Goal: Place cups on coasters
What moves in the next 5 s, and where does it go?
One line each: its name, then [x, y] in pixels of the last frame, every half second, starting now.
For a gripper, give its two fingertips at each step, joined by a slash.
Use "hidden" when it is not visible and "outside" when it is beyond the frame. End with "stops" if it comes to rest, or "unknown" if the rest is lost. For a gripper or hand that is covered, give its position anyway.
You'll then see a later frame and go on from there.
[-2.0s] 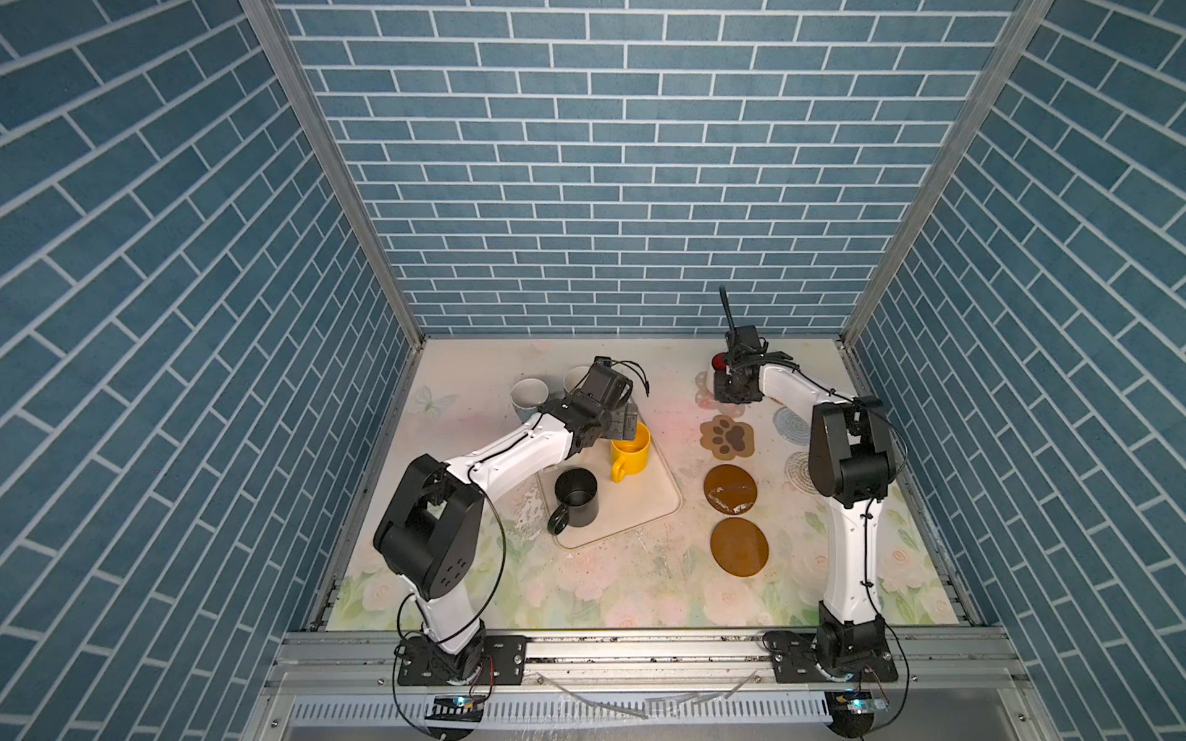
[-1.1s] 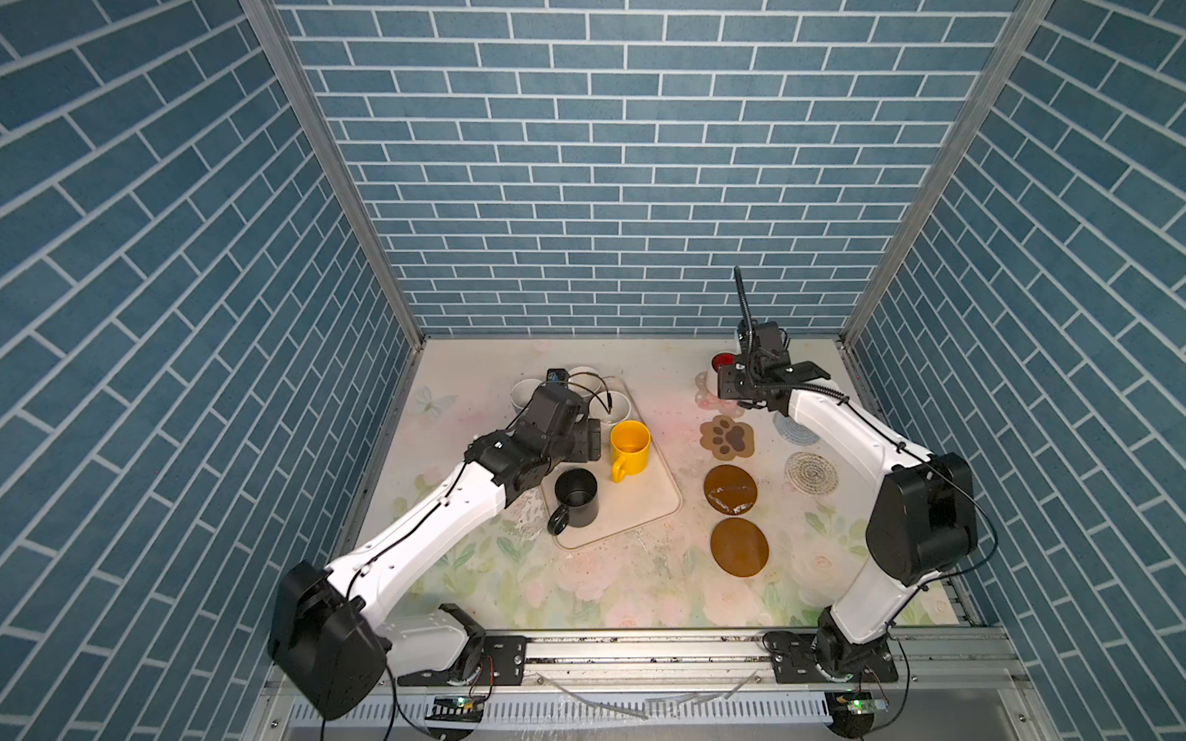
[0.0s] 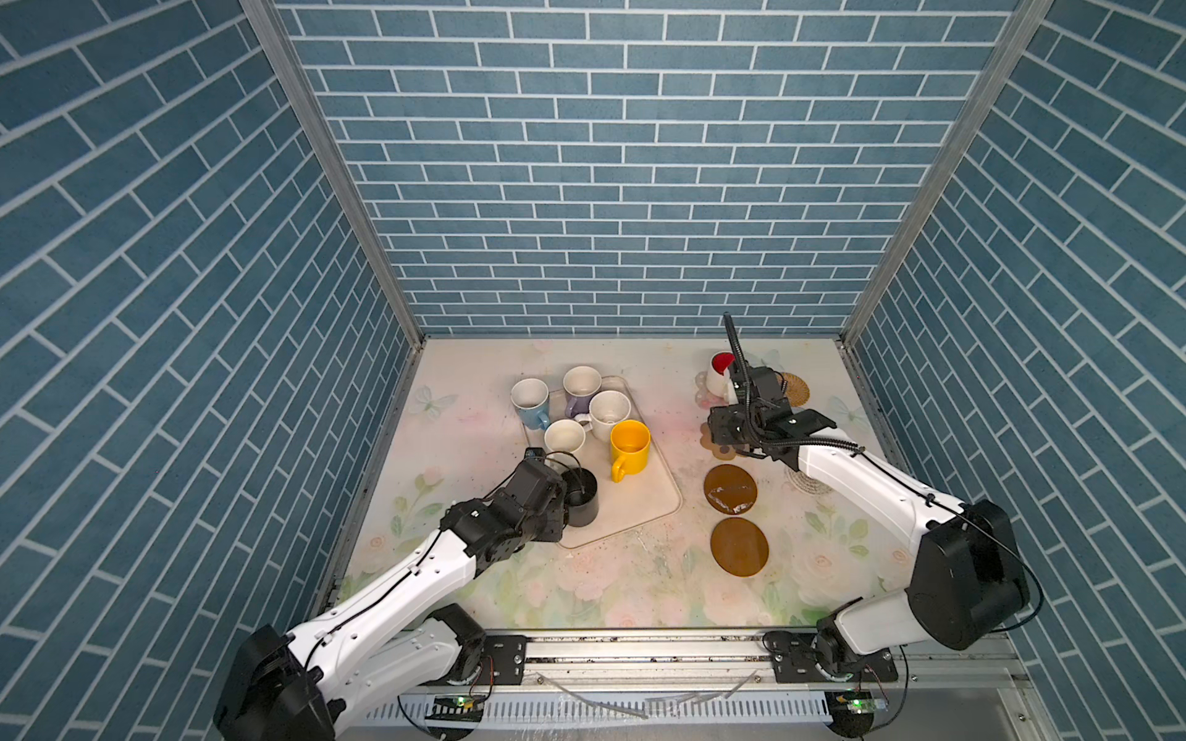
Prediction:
black mug: [574, 498] [574, 498] [570, 496] [568, 492] [578, 471] [613, 439] [667, 416] [710, 410] [729, 417] [738, 422] [737, 423]
robot's left gripper: [538, 513]/[562, 514] [549, 518]/[568, 519] [560, 516]/[569, 517] [557, 518]/[565, 519] [561, 497]/[569, 498] [597, 467]/[605, 470] [654, 435]/[662, 439] [700, 424]/[707, 427] [716, 434]/[723, 438] stops
robot's right gripper: [708, 421]/[733, 420] [707, 420]/[731, 419] [707, 421]/[731, 420] [708, 425]/[731, 423] [710, 425]/[734, 424] [727, 428]/[756, 432] [756, 426]/[792, 446] [788, 438]/[814, 472] stops

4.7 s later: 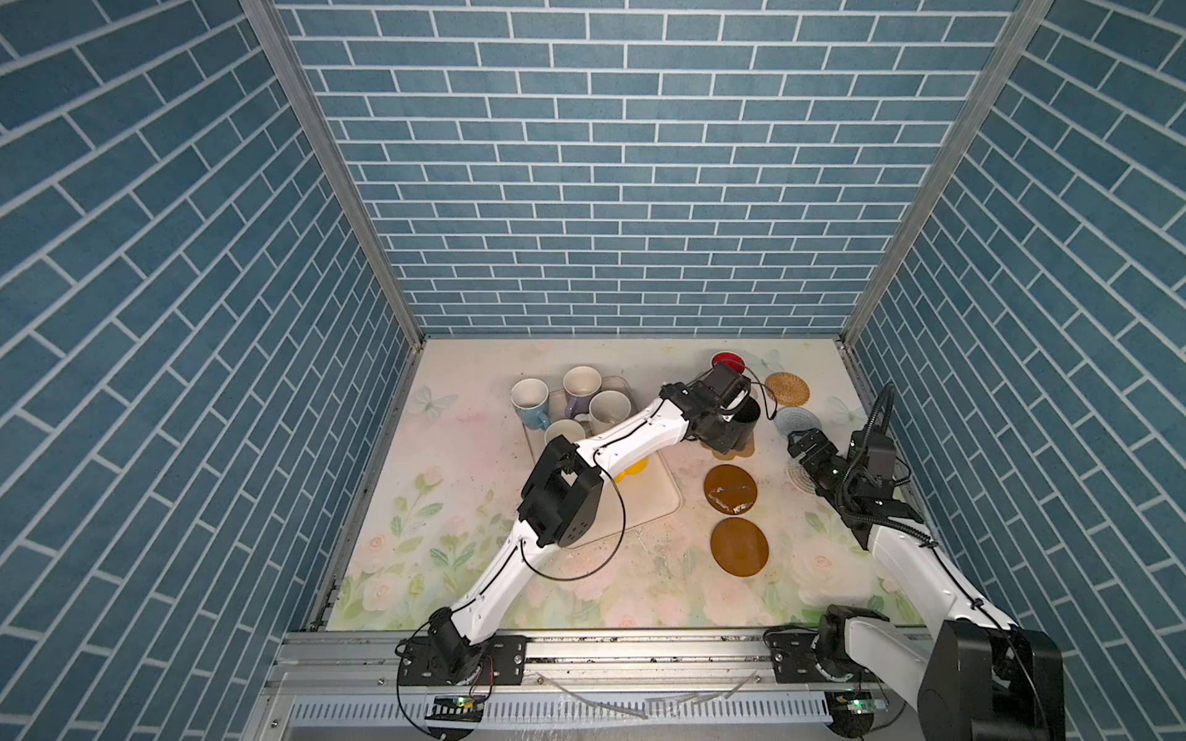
robot's left gripper: [723, 433]/[729, 437] [721, 436]/[727, 440] [718, 435]/[728, 441] [701, 422]/[735, 444] [673, 395]/[717, 418] [603, 427]/[651, 446] [549, 459]/[599, 471] [520, 483]/[571, 486] [504, 500]/[554, 494] stops
robot's right gripper: [792, 435]/[816, 467] [791, 433]/[815, 465] [790, 433]/[814, 464] [787, 436]/[812, 467] [776, 430]/[807, 456] [732, 439]/[767, 457] [674, 447]/[713, 457] [638, 444]/[676, 452] [614, 449]/[651, 457] [607, 456]/[643, 463] [621, 464]/[639, 467]

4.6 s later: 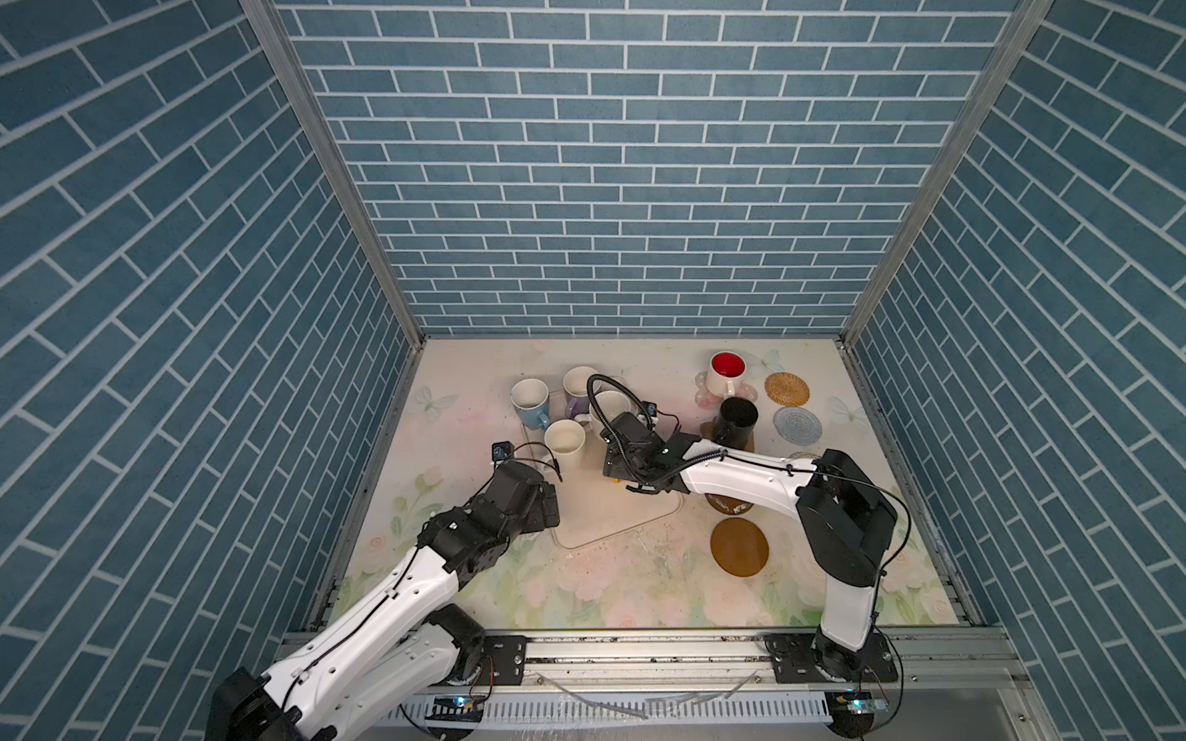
yellow mug: [630, 450] hidden hidden hidden [655, 419] [715, 386] [756, 381] [781, 384] [796, 379] stops
robot's left gripper: [502, 503]/[552, 496] [504, 503]/[554, 496] [505, 503]/[554, 496] [507, 498]/[557, 492] [518, 485]/[568, 480] [548, 447]/[598, 443] [585, 421]/[633, 420] [613, 402]/[658, 403] [630, 389]/[674, 394] stops
robot's right gripper: [610, 458]/[643, 464] [622, 466]/[639, 468] [626, 474]/[633, 474] [632, 476]/[638, 475] [650, 441]/[657, 439] [721, 415]/[729, 415] [773, 399]/[780, 400] [789, 410]/[796, 413] [793, 395]/[799, 397] stops

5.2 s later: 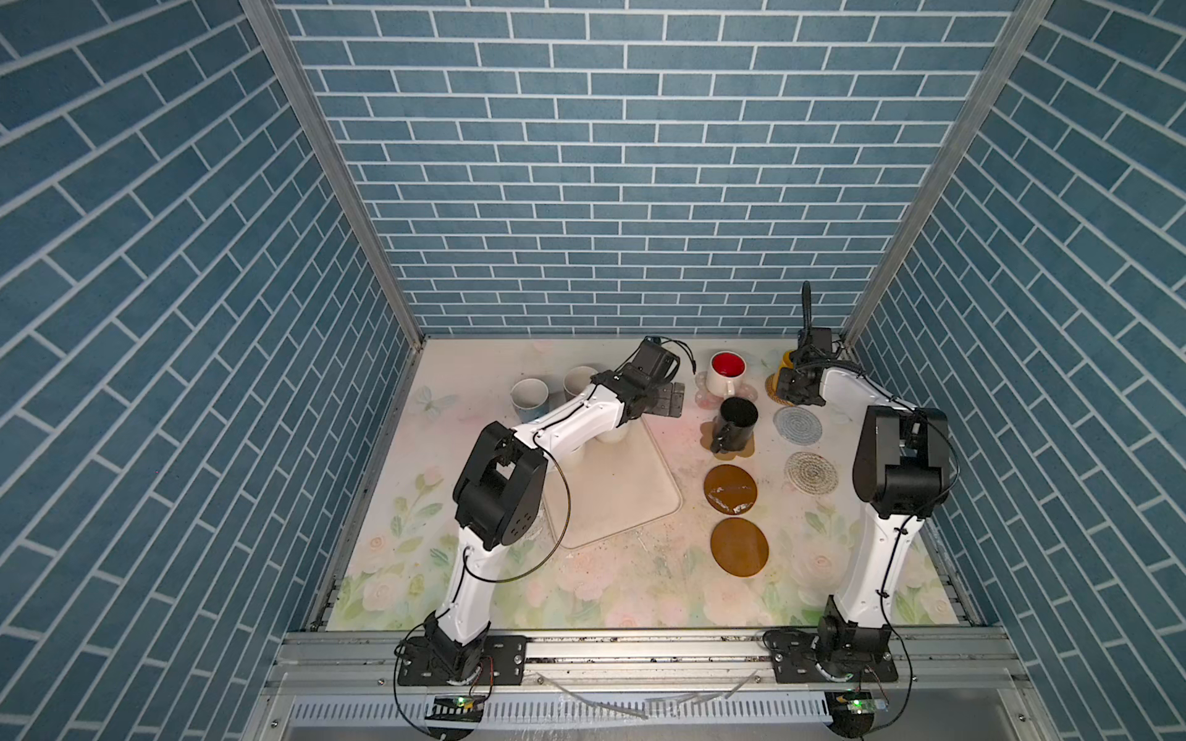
robot's left gripper: [634, 391]/[676, 397] [632, 390]/[675, 396] [613, 389]/[659, 394] [568, 428]/[616, 432] [522, 461]/[567, 457] [524, 463]/[566, 459] [540, 461]/[580, 458] [549, 466]/[575, 464] [550, 470]/[567, 469] [549, 474]/[556, 474] [551, 473]/[557, 473]
robot's right gripper: [789, 390]/[795, 391] [785, 386]/[801, 389] [789, 375]/[817, 383] [765, 369]/[802, 376] [714, 396]/[751, 397] [686, 421]/[717, 418] stops

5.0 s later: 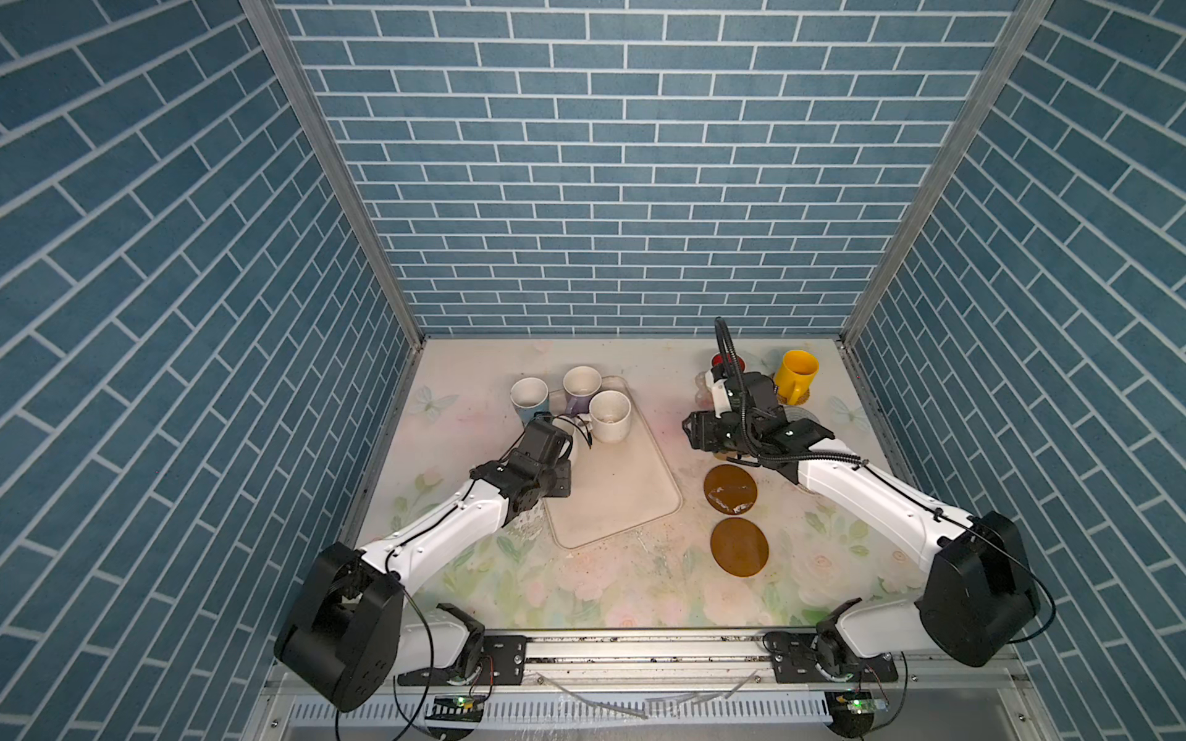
small white cup: [561, 437] [619, 439] [666, 450] [712, 465] [735, 474] stops
robot's left gripper: [552, 472]/[559, 472] [598, 463]/[604, 465] [658, 478]/[664, 482] [698, 486]/[704, 491] [712, 491]/[718, 496] [717, 492]/[723, 497] [715, 492]/[721, 498] [704, 475]/[734, 502] [666, 433]/[713, 463] [558, 454]/[612, 465] [483, 486]/[537, 475]
robot's right gripper: [683, 425]/[711, 422] [727, 411]/[753, 416] [769, 413]/[792, 426] [780, 418]/[802, 433] [780, 421]/[801, 436] [780, 421]/[801, 436] [781, 419]/[803, 434] [783, 421]/[805, 436] [767, 423]/[795, 436] [682, 412]/[715, 421] [625, 398]/[657, 411]

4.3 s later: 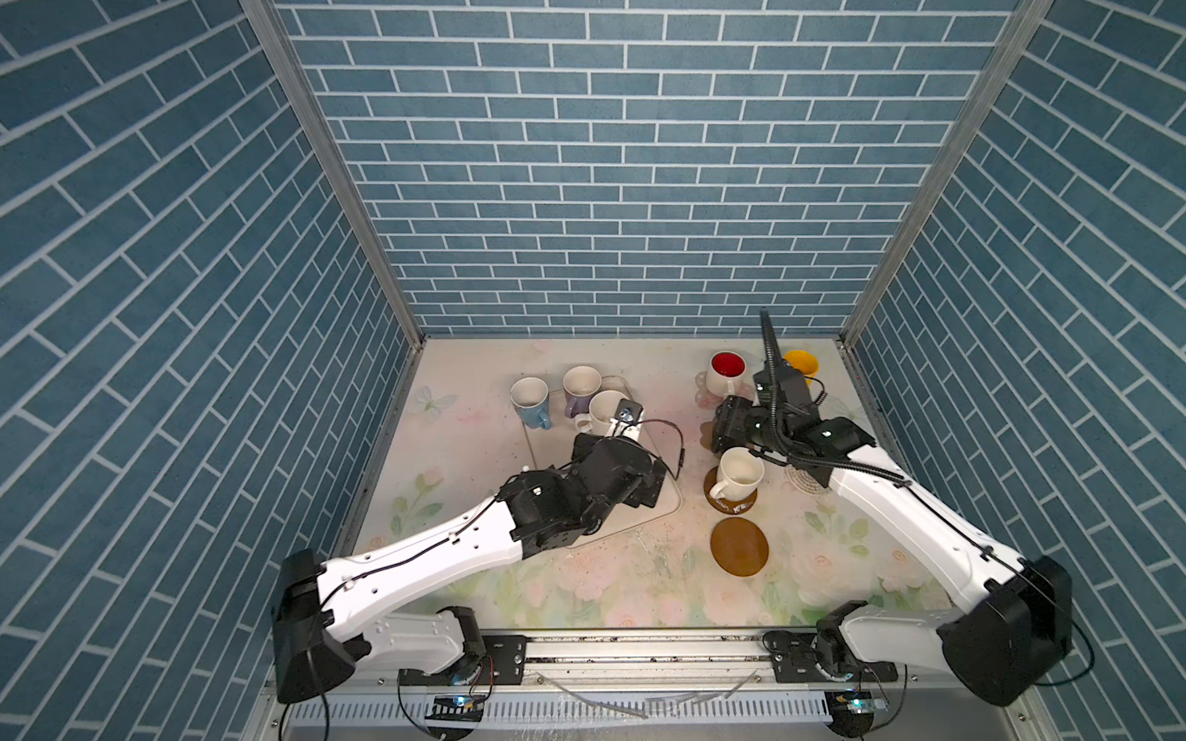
robot's left gripper: [607, 440]/[659, 460] [499, 474]/[554, 469] [480, 504]/[532, 488] [475, 526]/[525, 507] [476, 526]/[525, 505] [468, 522]/[518, 500] stops
robot's right gripper: [718, 411]/[749, 421] [643, 402]/[676, 413] [608, 399]/[640, 417] [587, 400]/[617, 419] [583, 402]/[613, 420] [573, 408]/[605, 427] [567, 408]/[594, 431] [570, 409]/[595, 433] [570, 407]/[593, 432] [578, 413]/[599, 435] [596, 423]/[615, 437]

